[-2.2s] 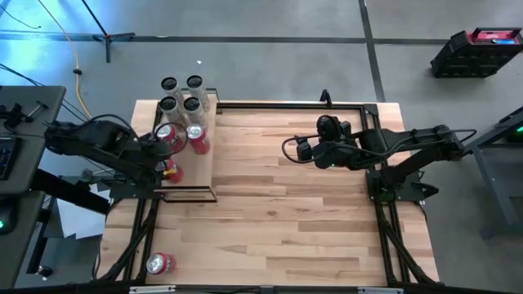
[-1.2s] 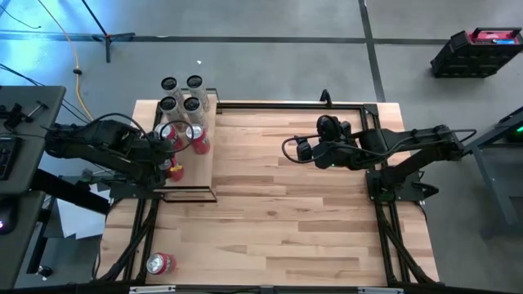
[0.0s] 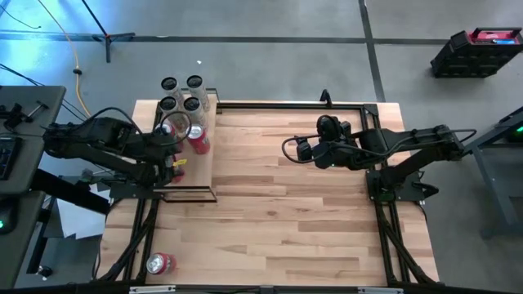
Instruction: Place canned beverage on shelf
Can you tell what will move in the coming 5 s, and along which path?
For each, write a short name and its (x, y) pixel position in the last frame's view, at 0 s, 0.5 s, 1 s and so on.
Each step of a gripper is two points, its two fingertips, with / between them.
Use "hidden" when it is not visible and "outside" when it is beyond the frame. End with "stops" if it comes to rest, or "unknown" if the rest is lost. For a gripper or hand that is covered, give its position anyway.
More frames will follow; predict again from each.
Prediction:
robot's left gripper: (180, 152)/(183, 173) (188, 160)/(190, 177) (183, 165)/(185, 178) (186, 171)/(187, 184) (171, 197)/(168, 209) (152, 194)/(152, 206) (156, 186)/(156, 198) (157, 184)/(159, 196) (161, 180)/(163, 192) (182, 176)/(180, 190) (172, 174)/(171, 188)

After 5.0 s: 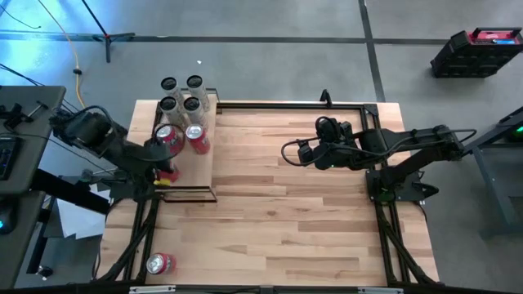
robot's left gripper: (172, 174)/(171, 188) (189, 169)/(188, 184) (200, 174)/(199, 188) (182, 199)/(182, 199) (126, 219)/(126, 219) (141, 209)/(141, 209) (153, 198)/(153, 198) (173, 148)/(173, 148) (167, 178)/(167, 178) (174, 177)/(174, 177) (191, 172)/(191, 172)
robot's right gripper: (298, 140)/(318, 129) (298, 140)/(318, 129) (298, 142)/(318, 131) (299, 143)/(319, 131) (295, 140)/(315, 129) (284, 130)/(302, 114) (283, 125)/(301, 109) (283, 125)/(301, 110) (283, 129)/(300, 114) stops

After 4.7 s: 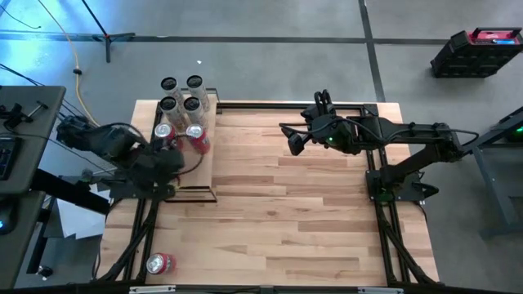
robot's left gripper: (179, 174)/(179, 174) (196, 178)/(196, 178) (198, 188)/(198, 188) (182, 202)/(182, 202) (187, 191)/(187, 191) (183, 198)/(183, 198) (185, 178)/(185, 178) (184, 172)/(184, 172) (179, 164)/(179, 164) (176, 159)/(176, 159) (168, 160)/(168, 160)
robot's right gripper: (283, 129)/(300, 114) (283, 132)/(299, 117) (289, 136)/(305, 120) (291, 126)/(306, 108) (289, 112)/(306, 94) (290, 111)/(308, 94) (286, 124)/(301, 111) (292, 111)/(310, 97) stops

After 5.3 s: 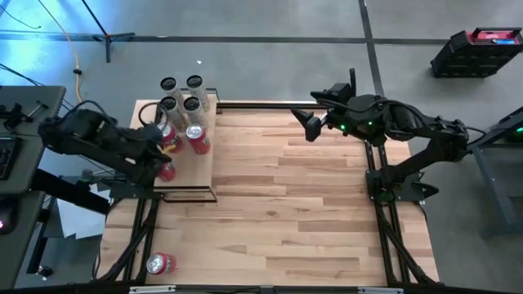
robot's left gripper: (171, 160)/(171, 160) (165, 165)/(165, 165) (163, 167)/(163, 167) (157, 161)/(157, 161) (162, 165)/(162, 165) (160, 161)/(160, 161) (159, 163)/(159, 163) (148, 181)/(148, 181) (142, 190)/(142, 190) (151, 179)/(151, 179) (155, 172)/(155, 172)
robot's right gripper: (293, 108)/(310, 94) (293, 110)/(311, 94) (293, 110)/(311, 95) (293, 110)/(311, 95) (293, 110)/(311, 95) (293, 109)/(311, 95) (294, 112)/(312, 97) (292, 115)/(309, 104) (287, 122)/(304, 109) stops

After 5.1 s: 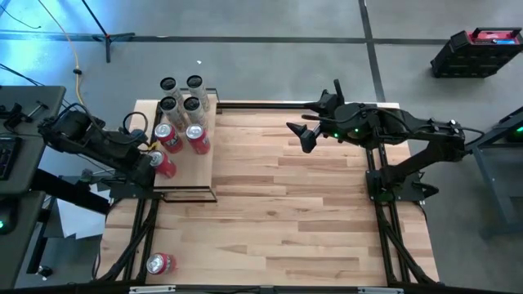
robot's left gripper: (156, 171)/(156, 171) (183, 176)/(183, 176) (189, 178)/(189, 178) (166, 176)/(168, 180) (162, 173)/(169, 181) (153, 186)/(167, 188) (156, 187)/(173, 185) (152, 210)/(170, 210) (181, 203)/(195, 200) (199, 168)/(210, 168) (202, 140)/(210, 158)
robot's right gripper: (288, 123)/(304, 106) (288, 123)/(304, 104) (289, 119)/(304, 98) (284, 111)/(299, 91) (278, 124)/(291, 102) (279, 127)/(291, 106) (285, 130)/(296, 106) (290, 128)/(301, 103) (286, 108)/(301, 85) (282, 114)/(296, 90) (282, 116)/(294, 92)

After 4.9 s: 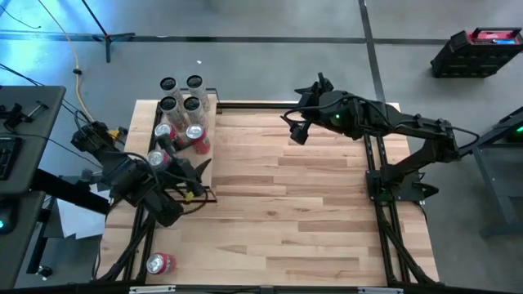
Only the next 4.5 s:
robot's left gripper: (201, 140)/(211, 157) (202, 148)/(204, 166) (186, 157)/(188, 175) (169, 150)/(170, 167) (163, 149)/(164, 165) (151, 145)/(150, 161) (138, 142)/(136, 157) (134, 145)/(131, 161) (146, 148)/(146, 161) (146, 149)/(145, 163)

